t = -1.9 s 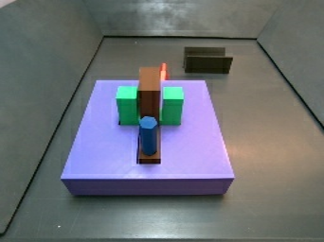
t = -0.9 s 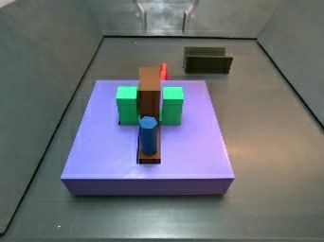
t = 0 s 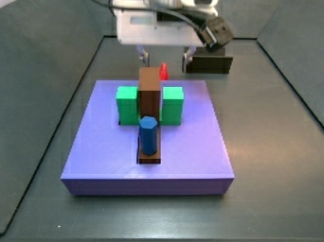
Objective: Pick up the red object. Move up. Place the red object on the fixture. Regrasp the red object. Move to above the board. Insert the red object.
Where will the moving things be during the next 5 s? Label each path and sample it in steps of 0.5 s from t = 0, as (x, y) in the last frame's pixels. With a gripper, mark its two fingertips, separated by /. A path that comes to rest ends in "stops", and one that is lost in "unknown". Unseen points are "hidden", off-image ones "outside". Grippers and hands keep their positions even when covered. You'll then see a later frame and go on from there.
red peg: (164, 73) (164, 73) (164, 73) (165, 74) (164, 75) (163, 75) (164, 65) (175, 52) (189, 43) (193, 33) (197, 36)
gripper: (183, 71)/(149, 71) (182, 80)/(149, 80) (174, 86)/(154, 85) (171, 86)/(157, 86) (169, 87)/(155, 87) (170, 90)/(156, 89) (171, 73)/(155, 72) (182, 59)/(166, 59) (197, 46)/(181, 45) (203, 33)/(187, 32) (204, 37)/(188, 37)

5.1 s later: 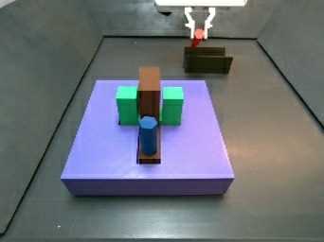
red peg: (197, 38) (201, 45) (200, 48) stops
gripper: (206, 39)/(190, 39) (210, 45)/(195, 46) (208, 50)/(193, 50) (207, 51)/(192, 52) (207, 50)/(193, 51) (216, 51)/(184, 52) (221, 29)/(186, 28) (225, 11)/(188, 6) (226, 14)/(189, 4) (224, 23)/(190, 12) (238, 22)/(203, 17)

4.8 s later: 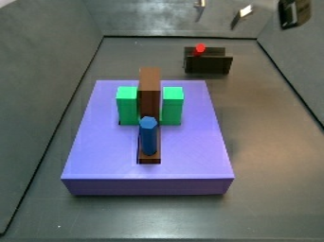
gripper: (231, 27)/(197, 19) (243, 19)/(207, 19) (234, 25)/(198, 26) (229, 36)/(195, 37) (218, 41)/(185, 43) (209, 46)/(177, 48) (209, 49)/(177, 50) (209, 51)/(177, 53) (209, 51)/(177, 53) (198, 52)/(183, 53) (197, 53)/(183, 53)

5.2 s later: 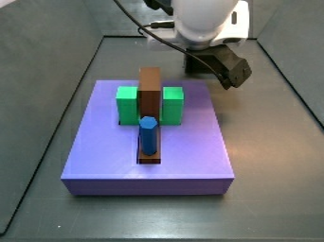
red peg: hidden (193, 45) hidden hidden hidden hidden hidden (160, 10) (160, 28) (156, 43) (153, 57)
gripper: (197, 53)/(183, 53) (197, 52)/(183, 52) (203, 6)/(186, 6) outside outside outside outside outside (174, 29)/(150, 28) (173, 48)/(151, 47) (163, 54)/(142, 53)

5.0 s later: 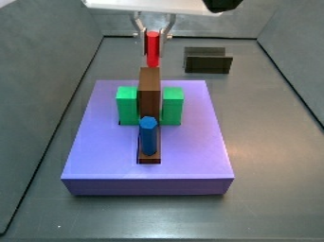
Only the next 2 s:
red peg: (153, 57) (150, 65) (149, 73) (150, 77) (150, 81)
gripper: (163, 54)/(142, 53) (160, 62)/(139, 60) (159, 70)/(140, 69) (160, 74)/(140, 72) (161, 81)/(142, 80)

